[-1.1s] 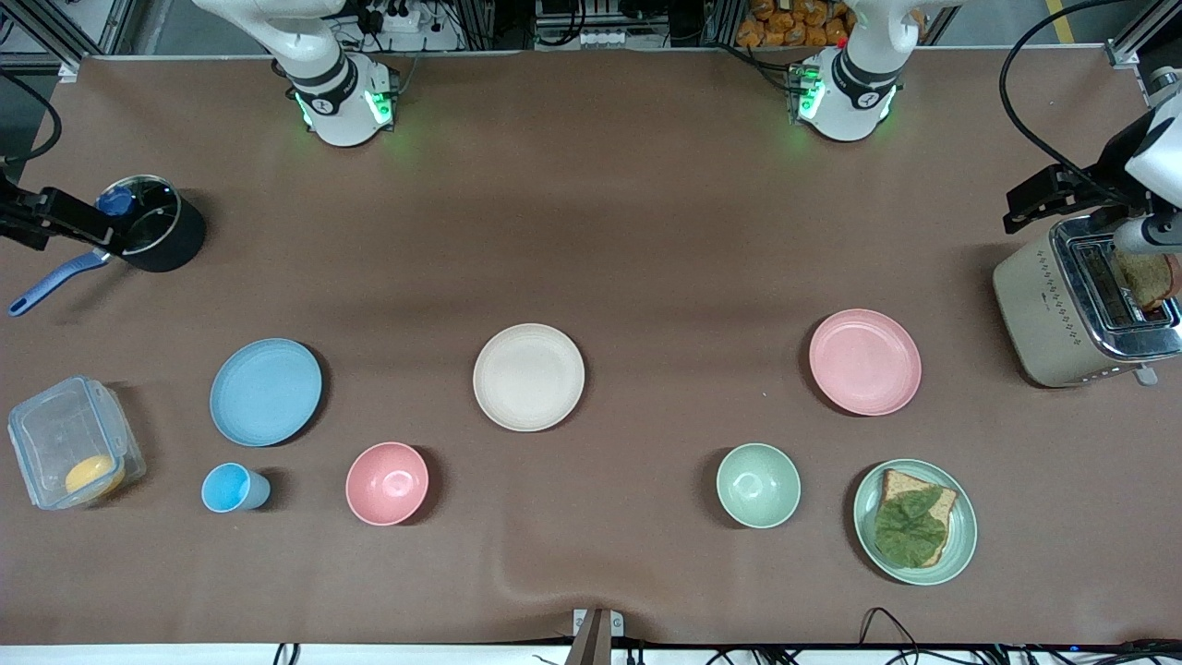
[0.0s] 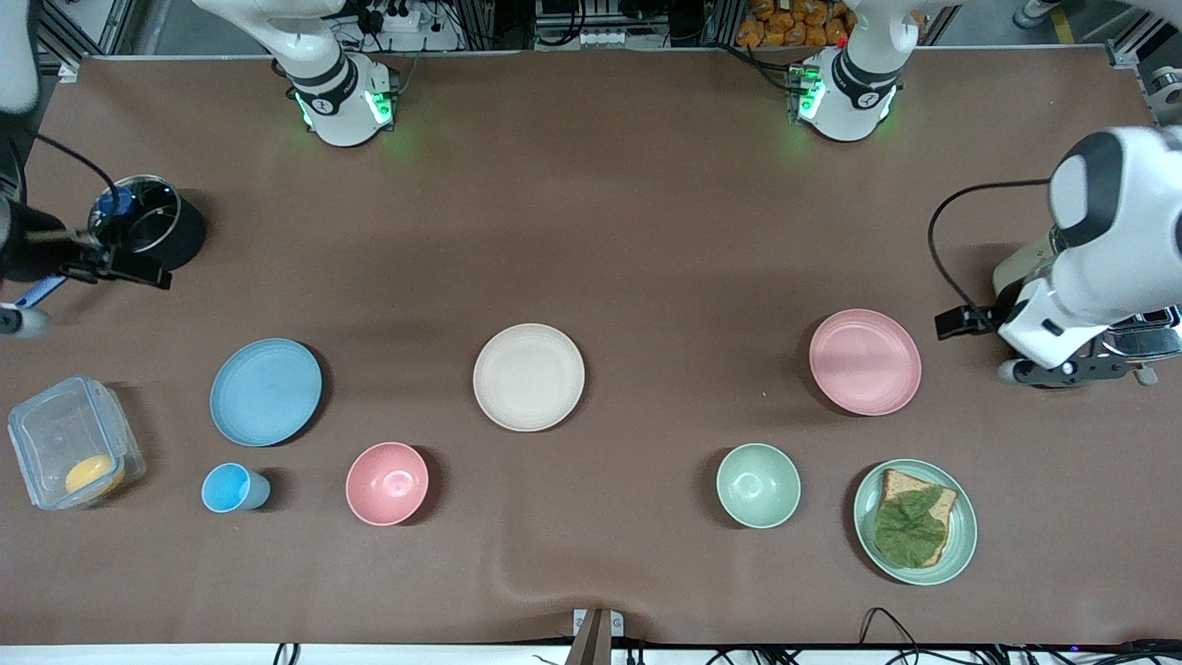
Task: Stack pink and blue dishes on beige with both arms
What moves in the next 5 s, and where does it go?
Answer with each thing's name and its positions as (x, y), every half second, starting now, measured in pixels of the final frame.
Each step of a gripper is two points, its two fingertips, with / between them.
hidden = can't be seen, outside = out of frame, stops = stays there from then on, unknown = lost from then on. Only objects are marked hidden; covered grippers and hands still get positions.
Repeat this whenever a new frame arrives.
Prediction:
pink plate: (864, 362) (864, 362) (864, 362) (862, 362) (834, 358) (721, 343) (587, 335) (539, 361) (534, 367) (530, 372) (528, 375)
blue plate: (266, 392) (266, 392) (266, 392) (266, 392) (266, 392) (266, 392) (267, 391) (274, 389) (289, 380) (305, 372) (354, 370)
robot's left gripper: (943, 335)/(1005, 331) (905, 350)/(955, 344) (894, 354)/(933, 350) (909, 353)/(913, 353) (901, 356)/(903, 356) (774, 332)/(776, 331) (632, 310)/(634, 310) (582, 336)/(584, 335) (569, 342)/(571, 341) (553, 354)/(579, 341) (641, 367)/(693, 343)
robot's right gripper: (100, 276)/(165, 282) (124, 348)/(176, 361) (178, 366)/(222, 380) (210, 364)/(251, 377) (210, 370)/(252, 378) (209, 373)/(252, 377) (225, 376)/(241, 378) (226, 378)/(234, 378) (217, 379)/(220, 379) (237, 363)/(239, 364) (305, 359)/(307, 359)

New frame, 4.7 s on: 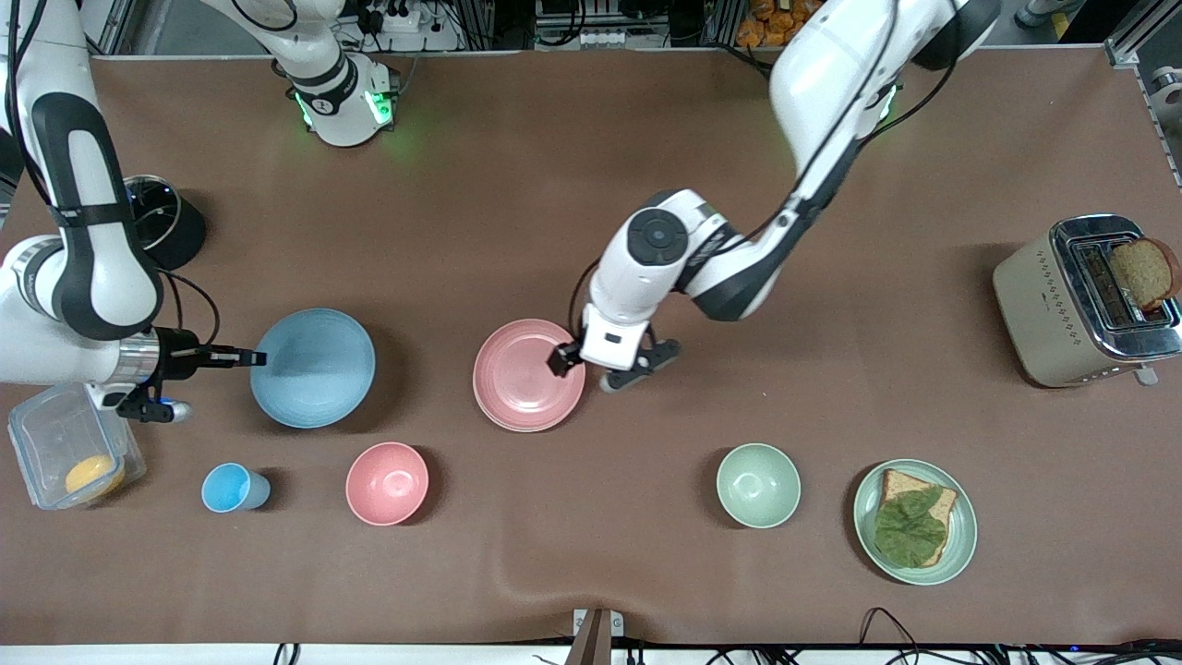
blue plate: (312, 368) (391, 372) (469, 376) (500, 378) (523, 379) stops
robot's left gripper: (563, 372)/(604, 350) (715, 342)/(772, 317) (853, 289)/(920, 270) (938, 254)/(1011, 247) (980, 241)/(1056, 238) (986, 231)/(1063, 229) (983, 226)/(1058, 218) (989, 219)/(1066, 210) stops
robot's right gripper: (264, 358)/(266, 358) (347, 359)/(349, 359) (424, 361)/(426, 362) (454, 361)/(456, 362) (471, 360)/(474, 360) (473, 359)/(476, 359) (476, 353)/(479, 354) (461, 355)/(484, 361) (337, 366)/(380, 373) (200, 347)/(253, 348) (128, 319)/(194, 311)

